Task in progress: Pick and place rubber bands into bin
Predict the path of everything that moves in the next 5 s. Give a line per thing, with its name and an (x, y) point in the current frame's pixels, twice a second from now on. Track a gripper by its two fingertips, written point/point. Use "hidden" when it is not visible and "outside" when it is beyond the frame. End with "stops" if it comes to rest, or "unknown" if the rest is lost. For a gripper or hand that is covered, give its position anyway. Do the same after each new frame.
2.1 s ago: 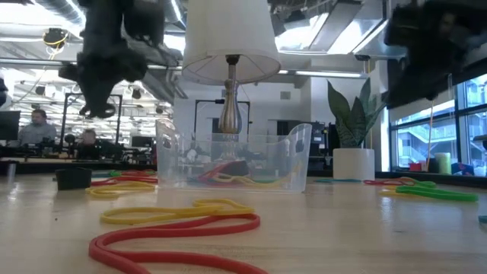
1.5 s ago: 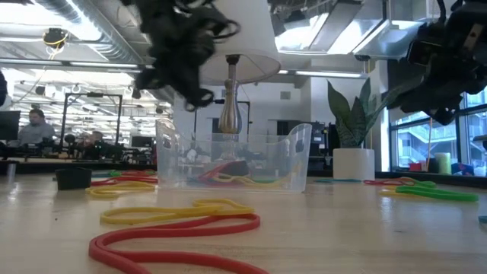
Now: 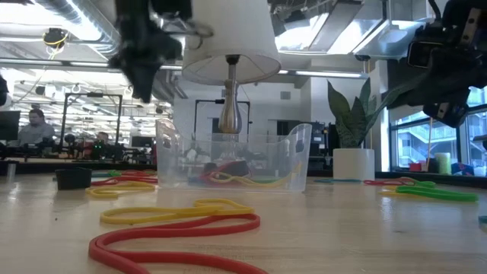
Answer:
red rubber band: (138, 174) (138, 174) (138, 174) (136, 166) (188, 131) (241, 95) (269, 126) (274, 137) (252, 164) (246, 171) (246, 171)
robot's left gripper: (146, 105)/(146, 105) (126, 144)/(131, 144) (126, 172)/(134, 175) (128, 158)/(128, 158) (155, 96)/(155, 96) (228, 80)/(229, 80) (269, 120)/(270, 120) (269, 128)/(271, 127) (261, 130)/(274, 127) (253, 96)/(258, 92) (194, 83)/(194, 83)
robot's right gripper: (408, 101)/(408, 102) (390, 97)/(390, 98) (381, 94)/(381, 95) (380, 94)/(380, 95) (381, 97)/(381, 97) (382, 98)/(382, 98) (386, 99)/(386, 99) (388, 100)/(388, 100) (388, 100)/(388, 101) (388, 100)/(388, 101) (378, 90)/(378, 91)

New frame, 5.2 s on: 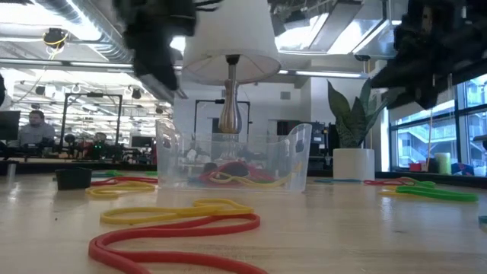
teal rubber band: (337, 180) (337, 180) (337, 180) (337, 180) (335, 168) (308, 122) (264, 95) (269, 148) (263, 178) stops
robot's left gripper: (174, 90)/(174, 90) (132, 73)/(132, 73) (130, 56)/(130, 56) (120, 63)/(120, 63) (121, 63)/(121, 63) (122, 62)/(121, 62) (122, 62)/(122, 62) (122, 62)/(122, 62) (121, 59)/(121, 59) (140, 58)/(140, 58) (137, 91)/(138, 91)
robot's right gripper: (369, 84)/(369, 84) (320, 90)/(320, 90) (308, 157)/(317, 158) (307, 184)/(318, 183) (315, 166)/(315, 166) (294, 80)/(294, 80) (261, 55)/(261, 55) (261, 115)/(264, 115) (282, 100)/(292, 102) (373, 86)/(374, 86) (430, 115)/(431, 117)

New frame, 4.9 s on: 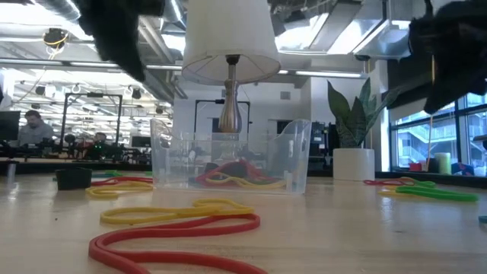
wide black rubber band: (74, 179) (74, 179) (74, 179) (74, 179) (62, 177) (73, 179) (73, 180) (148, 130) (206, 106) (194, 172) (191, 173)
robot's left gripper: (143, 83)/(143, 83) (99, 142)/(105, 142) (107, 172)/(116, 175) (84, 174)/(93, 177) (76, 168)/(84, 169) (77, 159)/(85, 158) (64, 189)/(72, 193) (132, 80)/(132, 80) (202, 110)/(202, 109) (182, 101)/(187, 99) (143, 82)/(143, 82)
robot's right gripper: (428, 112)/(428, 113) (434, 117)/(434, 118) (434, 117)/(433, 118) (434, 117)/(433, 119) (433, 117)/(433, 118) (428, 111)/(428, 113) (428, 111)/(428, 113) (428, 111)/(428, 113) (428, 111)/(428, 113) (424, 106)/(424, 108) (421, 95)/(421, 95)

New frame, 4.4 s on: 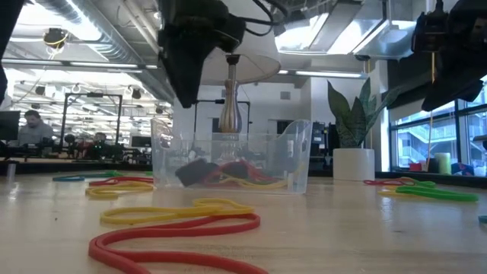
green rubber band: (436, 193) (436, 193) (436, 193) (436, 193) (425, 174) (336, 65) (261, 106) (264, 176) stops
robot's left gripper: (187, 109)/(191, 106) (154, 78)/(154, 78) (121, 97)/(121, 97) (103, 116)/(103, 116) (106, 101)/(106, 101) (106, 101)/(106, 101) (109, 98)/(109, 98) (110, 99)/(108, 97) (121, 96)/(112, 86) (115, 128)/(110, 122) (106, 196)/(113, 194)
robot's right gripper: (426, 108)/(426, 110) (419, 96)/(419, 96) (458, 122)/(459, 123) (461, 177)/(474, 176) (457, 200)/(458, 200) (348, 66)/(348, 66) (266, 100)/(267, 101) (265, 120)/(277, 123) (339, 83)/(346, 85) (415, 108)/(419, 112) (435, 121)/(436, 124)

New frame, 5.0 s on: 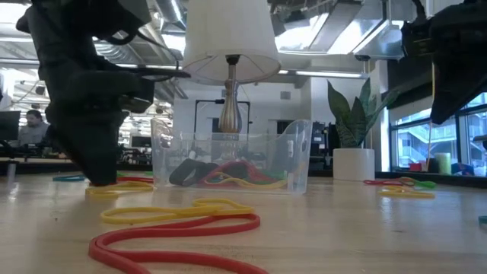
robot's left gripper: (106, 196)/(113, 194) (100, 199)/(100, 199) (108, 110)/(108, 110) (110, 147)/(114, 147) (92, 197)/(96, 207) (100, 152)/(100, 152) (104, 126)/(104, 126) (88, 179)/(84, 194) (83, 197)/(90, 200) (97, 161)/(97, 161) (95, 179)/(109, 182)
robot's right gripper: (435, 121)/(436, 124) (434, 120)/(434, 123) (435, 120)/(434, 123) (433, 120)/(432, 122) (434, 120)/(433, 122) (434, 120)/(433, 122) (429, 119)/(429, 121) (427, 117)/(426, 120) (426, 117)/(425, 120) (435, 115)/(434, 118) (432, 112)/(431, 115)

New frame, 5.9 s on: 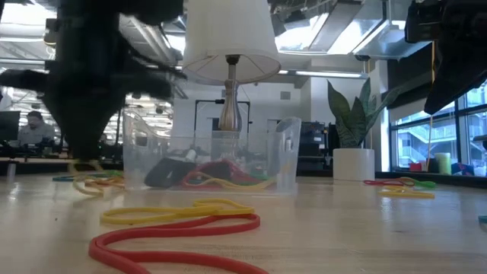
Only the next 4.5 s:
yellow rubber band: (97, 178) (147, 117) (192, 72) (205, 94) (170, 132) (157, 167) (155, 172) stops
robot's left gripper: (80, 164)/(80, 164) (114, 95)/(114, 95) (196, 45)/(196, 45) (199, 60)/(199, 60) (172, 103)/(172, 103) (158, 127)/(169, 123) (168, 94)/(179, 86) (150, 83)/(150, 83) (130, 112)/(130, 112) (119, 122)/(119, 122)
robot's right gripper: (430, 110)/(429, 114) (430, 110)/(430, 114) (430, 110)/(429, 114) (430, 110)/(429, 114) (427, 109)/(427, 113) (427, 109)/(426, 113) (424, 108)/(423, 112) (383, 99)/(386, 104) (346, 123)/(347, 124) (371, 167)/(380, 166)

